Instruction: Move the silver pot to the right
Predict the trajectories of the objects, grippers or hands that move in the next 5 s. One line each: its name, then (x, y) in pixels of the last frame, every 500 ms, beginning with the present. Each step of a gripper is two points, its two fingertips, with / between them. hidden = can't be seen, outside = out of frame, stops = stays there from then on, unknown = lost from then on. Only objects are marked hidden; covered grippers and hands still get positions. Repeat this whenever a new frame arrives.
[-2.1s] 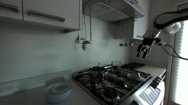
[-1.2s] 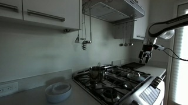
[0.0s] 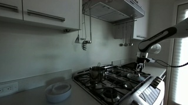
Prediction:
glass pot lid: (136, 77) (136, 77) (136, 77) (136, 77) (135, 77) (133, 75) (128, 72) (121, 68) (119, 68) (116, 66) (111, 62)
gripper: (140, 73)/(135, 74) (138, 74)/(135, 74) (137, 74)/(134, 75) (136, 74)/(135, 75) (136, 74)/(135, 75) (133, 73)/(132, 73) (128, 70)/(128, 70) (121, 65)/(120, 66) (119, 65)/(119, 66) (117, 64)/(117, 64) (112, 59)/(111, 60)

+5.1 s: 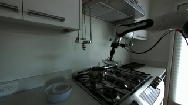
glass pot lid: (110, 62) (104, 63) (102, 64) (98, 64) (98, 65) (98, 66) (98, 67) stops
gripper: (111, 59)/(110, 59) (104, 61)/(104, 61) (102, 62)/(102, 62) (99, 62)/(99, 62) (98, 62)/(98, 63) (98, 63)/(99, 63) (98, 64)/(99, 64) stops

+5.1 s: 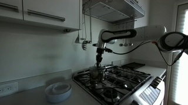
gripper: (97, 65)/(98, 65) (97, 65)/(98, 65) (99, 59)/(101, 62) (102, 58)/(102, 61) (101, 59)/(103, 62) (99, 59)/(102, 63) (98, 60)/(101, 63) (98, 62)/(102, 66) (96, 62)/(101, 66) (96, 65)/(101, 69) (96, 67)/(100, 70)

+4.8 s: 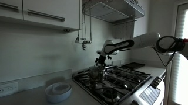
glass pot lid: (97, 68) (97, 68) (96, 68) (96, 67) (96, 67) (96, 67) (96, 67) (96, 67) (94, 67) stops
silver pot: (98, 73) (97, 73) (97, 73) (97, 73) (96, 73) (96, 73) (96, 73) (96, 73) (95, 73) stops
gripper: (96, 67)/(100, 70) (97, 69)/(99, 70) (98, 69)/(99, 70) (99, 68)/(101, 69) (100, 66)/(102, 68) (101, 68)/(101, 68) (101, 66)/(103, 68) (100, 64)/(103, 66) (101, 65)/(103, 66) (101, 64)/(103, 66) (100, 62)/(105, 65)

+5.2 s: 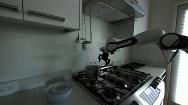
glass pot lid: (93, 67) (93, 67) (93, 67) (94, 67) (95, 66) (97, 66) (98, 65) (99, 65) (101, 65) (103, 64) (105, 64)
silver pot: (93, 72) (93, 72) (94, 72) (94, 72) (96, 71) (98, 71) (99, 71) (100, 70) (101, 70) (103, 69) (105, 69)
gripper: (99, 62)/(105, 66) (99, 64)/(104, 67) (101, 65)/(103, 66) (101, 65)/(103, 66) (103, 65)/(105, 66) (105, 64)/(107, 65) (106, 64)/(108, 65) (106, 64)/(108, 65) (108, 64)/(110, 65) (111, 64)/(112, 65) (112, 63)/(114, 64)

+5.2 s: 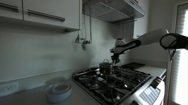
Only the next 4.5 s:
glass pot lid: (106, 64) (108, 63) (111, 63) (113, 63) (115, 63) (116, 63) (117, 63) (118, 63) stops
silver pot: (106, 69) (109, 68) (111, 68) (114, 68) (115, 67) (116, 68) (117, 68) (118, 67) stops
gripper: (113, 63)/(115, 64) (116, 63)/(117, 64) (118, 62)/(120, 63) (121, 62)/(123, 63) (123, 62)/(125, 63) (125, 63)/(126, 64) (127, 63)/(128, 64) (128, 64)/(130, 65) stops

